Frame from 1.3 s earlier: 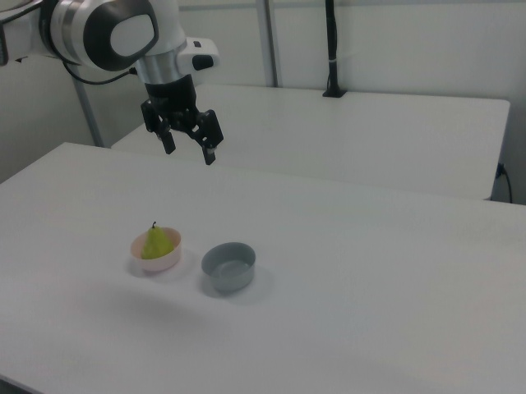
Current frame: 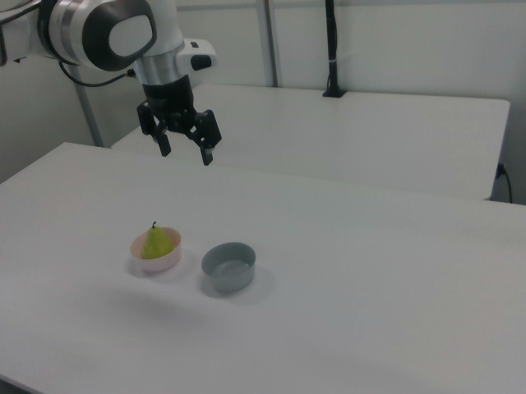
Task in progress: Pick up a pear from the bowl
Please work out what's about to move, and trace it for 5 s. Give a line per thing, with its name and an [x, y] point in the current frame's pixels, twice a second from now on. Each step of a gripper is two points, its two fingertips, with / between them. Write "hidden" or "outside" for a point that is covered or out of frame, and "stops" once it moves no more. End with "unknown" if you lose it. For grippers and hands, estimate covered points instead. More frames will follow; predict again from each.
green pear: [157, 245] [157, 245] [157, 245] [157, 245] [157, 245] [156, 246] [154, 240] [156, 219] [163, 198] [183, 175] [225, 185]
gripper: [208, 163]/[169, 155] [205, 168]/[161, 168] [183, 188]/[140, 190] [169, 215]/[130, 215] [167, 231]/[130, 231] [166, 242]/[134, 242] [163, 242]/[143, 242] [165, 227]/[144, 227] [170, 188]/[148, 187] [183, 155]/[160, 153] [235, 170]/[210, 170]

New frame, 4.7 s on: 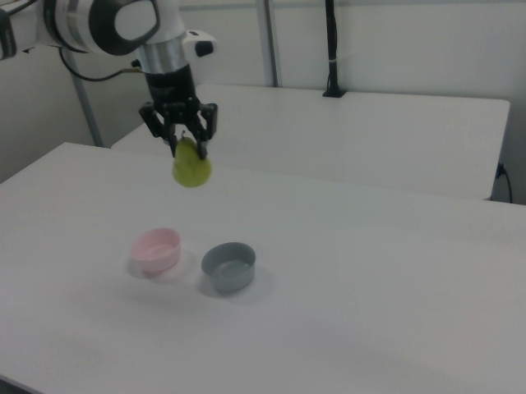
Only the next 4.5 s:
green pear: [192, 165] [248, 199] [272, 232] [288, 266] [299, 291] stops
gripper: [203, 157]/[179, 156] [263, 187]/[237, 186] [299, 249]/[274, 247] [311, 277]/[287, 274] [313, 285]/[289, 280] [324, 267]/[282, 258] [300, 229]/[263, 217] [237, 185]/[200, 172] [199, 162]/[161, 152] [199, 161]/[159, 156]

